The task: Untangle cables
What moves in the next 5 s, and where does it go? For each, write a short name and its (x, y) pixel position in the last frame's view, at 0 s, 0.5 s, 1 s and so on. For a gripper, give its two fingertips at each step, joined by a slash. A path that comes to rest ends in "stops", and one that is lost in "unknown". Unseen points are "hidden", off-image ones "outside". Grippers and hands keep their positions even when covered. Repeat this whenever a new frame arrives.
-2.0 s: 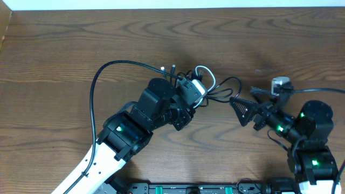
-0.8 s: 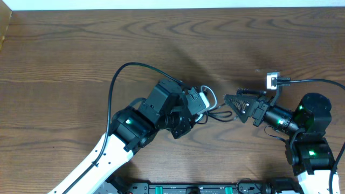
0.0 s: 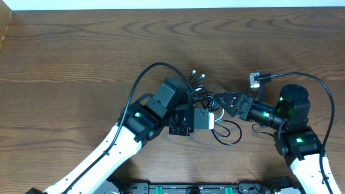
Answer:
black cable: (212, 108) (223, 107) (215, 108) (222, 106) (212, 95) (208, 91) (208, 92) (209, 92) (208, 91) (201, 91) (183, 84)
white cable: (213, 104) (219, 100) (210, 99) (211, 96) (207, 90) (205, 88) (206, 89) (208, 89) (208, 90) (203, 90) (180, 86)
robot's left gripper: (201, 116)/(201, 118) (213, 114)/(213, 116) (205, 116)/(204, 118) (200, 97)/(200, 126) (161, 78)/(181, 99) (168, 81)/(191, 101) (181, 80)/(202, 102) (192, 90)/(193, 91) (180, 90)/(181, 91) (166, 85)/(167, 86) (150, 78)/(151, 79)
robot's right gripper: (214, 96)/(222, 100) (210, 98)/(218, 102) (211, 101)/(212, 102) (217, 97)/(218, 97) (213, 91)/(214, 90) (212, 94)/(212, 92) (212, 94)/(212, 93) (213, 93)/(213, 91) (216, 91)/(216, 89) (216, 91)/(216, 90) (218, 89)/(218, 89)

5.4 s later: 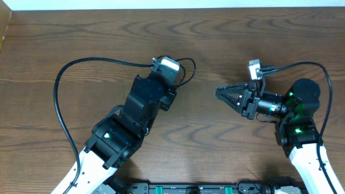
black cable: (169, 79) (172, 84) (174, 87) (174, 88) (175, 88) (174, 89) (174, 89) (175, 89) (178, 89) stops
white cable: (162, 84) (165, 88) (168, 91) (169, 91) (169, 91) (169, 91) (169, 91) (169, 91) (173, 92) stops
robot's left gripper: (164, 69)/(166, 70) (181, 57)/(194, 66) (186, 64)/(207, 83) (136, 70)/(159, 81) (133, 76)/(153, 85) (141, 82)/(160, 92) (143, 83)/(159, 92) (147, 85)/(161, 92) (156, 86)/(171, 95) (146, 76)/(163, 88) (148, 83)/(164, 93)

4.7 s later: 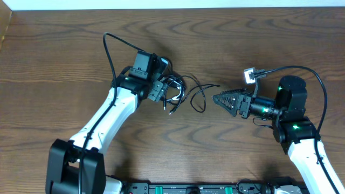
black cable: (178, 88) (178, 88) (178, 88) (181, 89) (187, 77) (198, 85) (201, 92) (203, 100) (204, 103) (207, 106) (193, 107)
white cable: (174, 92) (174, 92) (175, 92) (177, 92) (182, 80) (190, 85) (193, 92) (197, 99) (196, 101) (195, 104) (184, 106)
robot's left gripper: (142, 77)/(159, 88) (150, 85)/(165, 95) (158, 88)/(162, 91) (162, 89)/(163, 89) (167, 72)/(168, 73) (177, 77)/(178, 78) (187, 85)/(188, 87) (191, 93)/(192, 94) (188, 91)/(188, 92) (180, 98)/(181, 99) (171, 101)/(172, 102)
robot's right gripper: (214, 97)/(220, 94) (214, 97)/(220, 94) (214, 97)/(220, 94) (214, 97)/(220, 95) (214, 97)/(220, 95) (215, 96)/(220, 93) (210, 96)/(215, 91) (211, 93)/(211, 92) (210, 95)/(210, 95) (210, 94)/(210, 94) (218, 90)/(218, 90)

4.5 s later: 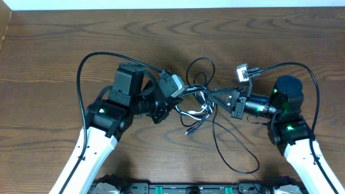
black cable: (207, 106) (193, 107) (192, 103) (205, 95) (209, 97) (208, 98) (205, 99) (204, 101) (204, 103) stops
white cable: (195, 104) (184, 106) (184, 102) (196, 97) (200, 101) (200, 102) (198, 104) (199, 106) (198, 105) (192, 103) (191, 101)
robot's left gripper: (180, 98)/(181, 99) (171, 101)/(172, 102) (176, 97)/(176, 98) (190, 91)/(191, 92) (193, 94)/(193, 96) (193, 94)/(193, 96) (196, 96)/(196, 98) (198, 97)/(198, 99) (192, 96)/(192, 98) (165, 93)/(166, 94) (177, 89)/(177, 90)
robot's right gripper: (210, 94)/(210, 94) (218, 90)/(218, 90) (217, 93)/(219, 93) (211, 102)/(214, 101) (208, 98)/(210, 97) (205, 96)/(207, 94) (195, 102)/(199, 100) (194, 103)/(196, 101) (196, 105)/(196, 105) (197, 103)/(197, 103) (194, 104)/(201, 102)

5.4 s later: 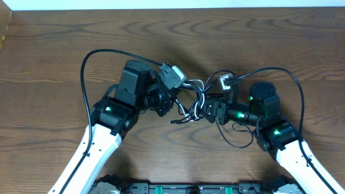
black cable: (202, 103) (200, 101) (198, 99) (197, 98) (198, 99) (198, 99) (200, 97) (206, 84) (212, 71) (215, 58) (215, 57)
white cable: (193, 100) (191, 100) (189, 99) (188, 99) (192, 101) (192, 102) (194, 97) (204, 81) (214, 66) (219, 52) (220, 50)
robot's left gripper: (178, 88)/(179, 89) (160, 87)/(161, 87) (175, 90)/(176, 91) (183, 96)/(184, 97) (185, 96)/(186, 96) (185, 94)/(186, 95) (171, 91)/(179, 100) (173, 91)/(186, 106) (189, 88)/(200, 113) (193, 72)/(210, 91) (208, 67)/(224, 94)
robot's right gripper: (193, 105)/(202, 102) (193, 105)/(201, 101) (193, 104)/(201, 100) (196, 98)/(206, 94) (201, 96)/(202, 95) (200, 97)/(200, 97) (204, 93)/(204, 93) (223, 88)/(223, 88) (226, 70)/(226, 70) (227, 60)/(227, 60) (227, 60)/(227, 60)

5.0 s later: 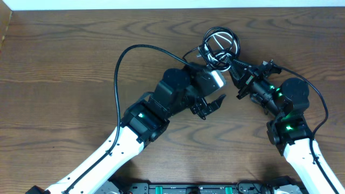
black cable: (215, 57) (215, 57) (214, 58) (213, 58) (212, 61) (207, 66) (198, 71) (191, 73) (195, 78) (205, 83) (206, 87)
white cable: (220, 50) (220, 50) (220, 50) (220, 51) (219, 54) (213, 58) (202, 63) (193, 65) (200, 72) (211, 79) (212, 82)
robot's left gripper: (208, 67)/(224, 94) (201, 54)/(220, 79) (209, 62)/(215, 71) (213, 66)/(213, 67) (208, 67)/(209, 68) (191, 60)/(192, 61) (167, 54)/(168, 55) (176, 58)/(177, 59) (197, 70)/(198, 71) (214, 78)/(214, 79) (216, 80)/(217, 81)
robot's right gripper: (227, 60)/(227, 60) (226, 61)/(226, 61) (225, 62)/(225, 62) (225, 65)/(225, 65) (223, 69)/(223, 69) (221, 72)/(221, 72) (221, 72)/(221, 72) (220, 72)/(221, 80) (221, 71)/(221, 79) (222, 73)/(221, 78) (222, 74)/(221, 81)

